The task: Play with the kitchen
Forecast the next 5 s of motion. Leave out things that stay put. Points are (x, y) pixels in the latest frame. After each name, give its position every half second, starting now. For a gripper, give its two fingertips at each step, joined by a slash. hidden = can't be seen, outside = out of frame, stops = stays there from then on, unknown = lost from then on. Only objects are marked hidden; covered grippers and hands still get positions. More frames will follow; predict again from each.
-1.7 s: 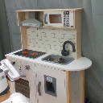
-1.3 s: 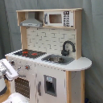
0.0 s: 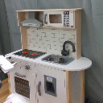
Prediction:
gripper: (11, 57)/(16, 62) (11, 55)/(16, 58) (11, 52)/(16, 54) (12, 47)/(17, 49) (14, 44)/(20, 45) (16, 40)/(22, 41) (18, 38)/(24, 38) (20, 37)/(27, 36) (24, 35)/(31, 35) (27, 31)/(35, 31) (31, 28)/(38, 28)

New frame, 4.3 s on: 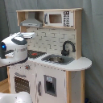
gripper: (26, 33)/(34, 33) (30, 29)/(37, 29) (35, 27)/(42, 27) (40, 26)/(48, 27) (42, 24)/(49, 25) (42, 23)/(50, 23) (41, 22)/(49, 22) (44, 22)/(47, 22) (46, 22)/(46, 22) (45, 22)/(45, 22) (44, 22)/(44, 22)

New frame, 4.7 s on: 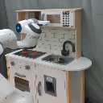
gripper: (44, 22)/(44, 22) (43, 22)/(43, 22) (43, 23)/(43, 23) (40, 22)/(45, 23) (31, 17)/(40, 17) (28, 10)/(37, 10) (23, 9)/(31, 9) (19, 10)/(27, 11) (16, 11)/(24, 13) (16, 12)/(23, 14) (15, 11)/(23, 14)

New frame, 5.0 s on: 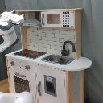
gripper: (15, 11)/(23, 14) (16, 11)/(23, 14) (14, 12)/(22, 16) (14, 14)/(21, 19) (15, 16)/(21, 22) (15, 17)/(21, 24) (16, 18)/(21, 25) (18, 18)/(23, 26) (21, 18)/(26, 27) (24, 19)/(29, 27) (27, 17)/(32, 26)

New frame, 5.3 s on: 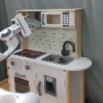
gripper: (29, 16)/(34, 25) (32, 19)/(34, 23) (39, 20)/(39, 20) (40, 19)/(40, 19) (43, 19)/(43, 19) (43, 21)/(43, 21) (42, 21)/(42, 21) (43, 21)/(43, 21) (43, 21)/(43, 21) (43, 22)/(43, 22) (43, 23)/(43, 23)

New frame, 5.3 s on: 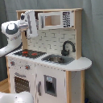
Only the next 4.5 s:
gripper: (42, 22)/(42, 22) (41, 24)/(41, 24) (39, 24)/(39, 24) (36, 19)/(38, 29) (29, 20)/(32, 30) (22, 22)/(26, 31) (17, 27)/(22, 35) (14, 36)/(19, 42) (10, 44)/(16, 49) (8, 50)/(14, 53)

